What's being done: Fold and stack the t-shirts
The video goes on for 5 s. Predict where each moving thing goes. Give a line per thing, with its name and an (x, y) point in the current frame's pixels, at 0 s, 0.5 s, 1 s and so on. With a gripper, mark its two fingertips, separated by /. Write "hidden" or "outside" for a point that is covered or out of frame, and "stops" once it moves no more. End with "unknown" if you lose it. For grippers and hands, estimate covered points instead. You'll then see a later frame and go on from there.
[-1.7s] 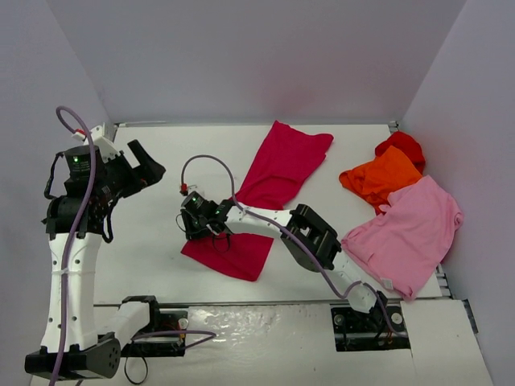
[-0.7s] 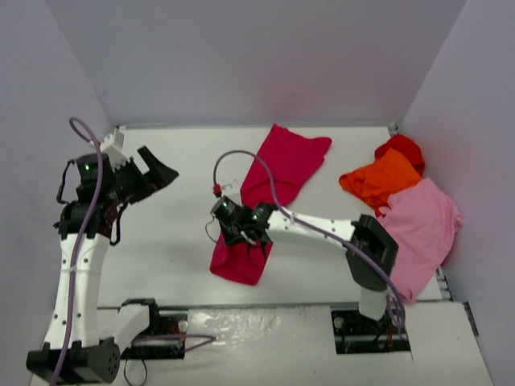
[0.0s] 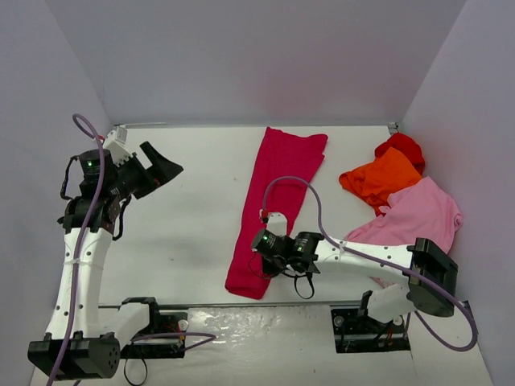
left gripper: (146, 142)/(183, 169) (148, 143)/(185, 169) (167, 153)/(197, 182) (213, 175)/(229, 212) (266, 174)/(271, 211) (291, 154)/(294, 189) (247, 120)/(274, 148) (252, 129)/(260, 147) (269, 122)/(269, 127) (277, 167)/(275, 169) (273, 180)/(270, 183)
right gripper: (264, 273)/(267, 276) (250, 284)/(264, 284) (252, 287)/(271, 288) (274, 293)/(293, 298) (275, 289)/(289, 295) (291, 236)/(301, 242) (308, 224)/(317, 229) (312, 215)/(324, 220) (317, 215)/(333, 222) (322, 220)/(333, 226) (319, 222)/(329, 229)

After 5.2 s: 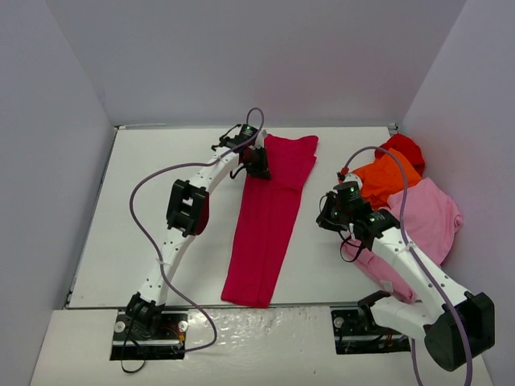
crimson t-shirt: (269, 214) (261, 205) (260, 205) (257, 207) (257, 207) (257, 206) (256, 209) (254, 210) (253, 211) (253, 210) (256, 212)
left gripper: (270, 177)/(267, 179) (259, 166)/(256, 169) (259, 167)/(256, 169) (254, 171)/(252, 173) (253, 171)/(251, 174) (253, 173)/(250, 175) (253, 172)/(250, 175) (252, 173)/(250, 175) (251, 175)/(249, 177) (251, 173)/(249, 175) (249, 187)/(247, 189)
right gripper: (317, 222)/(327, 229) (282, 258)/(297, 264) (257, 271)/(275, 283) (250, 279)/(267, 289) (258, 279)/(262, 282) (254, 270)/(259, 273) (245, 279)/(265, 285) (242, 288)/(260, 293) (240, 294)/(256, 298) (246, 290)/(250, 293) (260, 295)/(264, 298)

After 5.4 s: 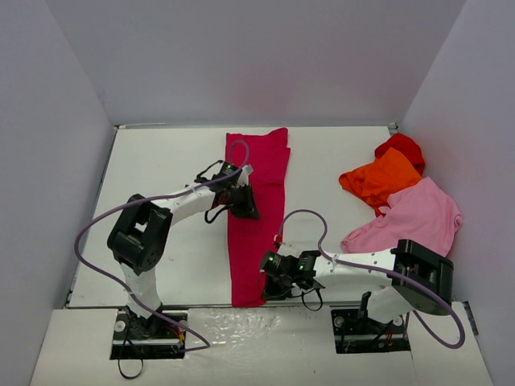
crimson t-shirt: (256, 213) (258, 213) (261, 210) (263, 202) (265, 185) (265, 178) (265, 174) (265, 174) (262, 177) stops
left gripper: (259, 216)/(257, 219) (259, 217)/(257, 219) (263, 205)/(261, 207) (263, 197)/(261, 200) (263, 193)/(261, 195) (261, 191)/(259, 194) (261, 189)/(259, 192) (262, 189)/(259, 192) (249, 193)/(247, 195) (233, 179)/(231, 183) (228, 180)/(225, 185)
right gripper: (262, 297)/(266, 299) (268, 295)/(271, 298) (269, 291)/(272, 293) (267, 272)/(270, 275) (267, 223)/(270, 225) (272, 191)/(275, 193) (277, 173)/(280, 176) (271, 164)/(284, 168) (288, 190)/(301, 194) (285, 191)/(291, 194) (274, 174)/(277, 177)

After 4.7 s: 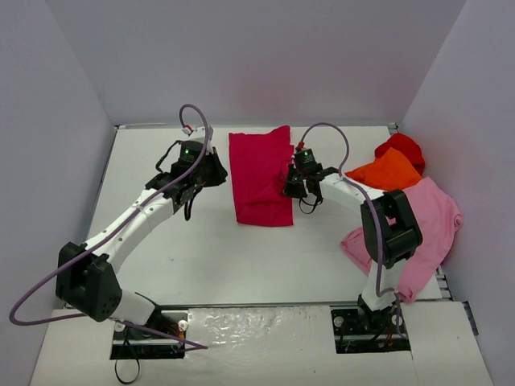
crimson t-shirt: (262, 177) (262, 179) (262, 177) (262, 177) (262, 177) (262, 177) (262, 177) (262, 177) (265, 185) (273, 207) (275, 214)
left gripper: (227, 174)/(224, 179) (229, 185)/(226, 189) (232, 191)/(230, 194) (243, 197)/(241, 200) (256, 193)/(254, 195) (264, 179)/(262, 182) (264, 187)/(262, 190) (264, 190)/(262, 193) (263, 188)/(260, 191) (261, 177)/(259, 180) (265, 175)/(262, 178)
right gripper: (284, 191)/(287, 195) (267, 162)/(270, 166) (246, 169)/(262, 174) (274, 190)/(286, 193) (287, 221)/(300, 227) (287, 223)/(300, 232) (284, 221)/(291, 227) (282, 220)/(286, 225) (287, 227)/(290, 231) (301, 244)/(304, 247) (302, 246)/(305, 249)

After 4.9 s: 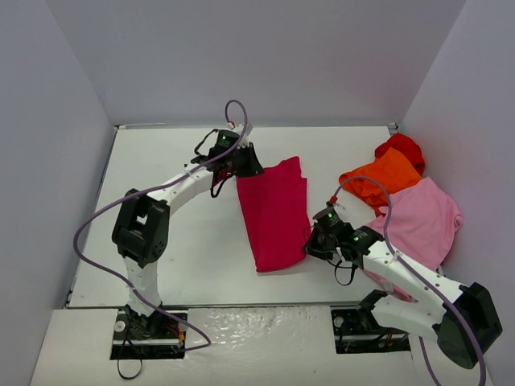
crimson t-shirt: (275, 215) (275, 211) (273, 201) (267, 194) (258, 196) (253, 199) (253, 206) (251, 205) (250, 204) (252, 203) (254, 202)
left gripper: (264, 170)/(262, 174) (267, 188)/(265, 191) (266, 198)/(264, 200) (266, 196)/(264, 200) (260, 199)/(258, 202) (258, 199)/(256, 202) (253, 201)/(251, 204) (254, 196)/(252, 199) (255, 194)/(252, 198) (255, 199)/(253, 202) (256, 203)/(253, 206)
right gripper: (304, 249)/(307, 253) (297, 236)/(300, 239) (291, 207)/(294, 210) (280, 169)/(284, 171) (261, 158)/(264, 161) (245, 161)/(249, 164) (253, 199)/(269, 200) (264, 210)/(278, 211) (269, 214)/(281, 214) (267, 203)/(276, 204) (266, 192)/(271, 194)

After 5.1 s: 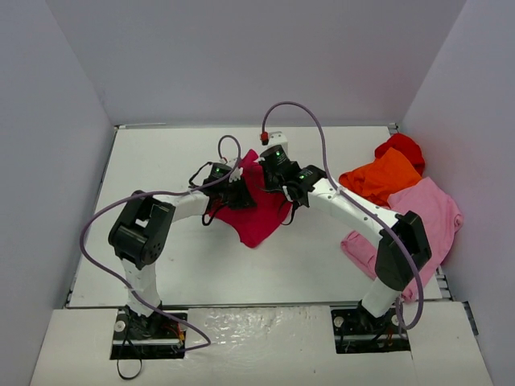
crimson t-shirt: (254, 202) (260, 206) (261, 208) (259, 213) (262, 211) (269, 206) (277, 203) (277, 203) (271, 208) (265, 213) (261, 216)
left gripper: (256, 204)/(253, 207) (245, 216)/(243, 218) (237, 219)/(235, 222) stops
right gripper: (266, 189)/(270, 191) (271, 191)/(275, 194) (270, 194)/(274, 197) (256, 205)/(260, 208) (263, 203)/(267, 205) (285, 193)/(289, 196) (308, 188)/(312, 191) (304, 191)/(308, 193) (281, 206)/(285, 208) (259, 220)/(263, 223) (241, 232)/(245, 235)

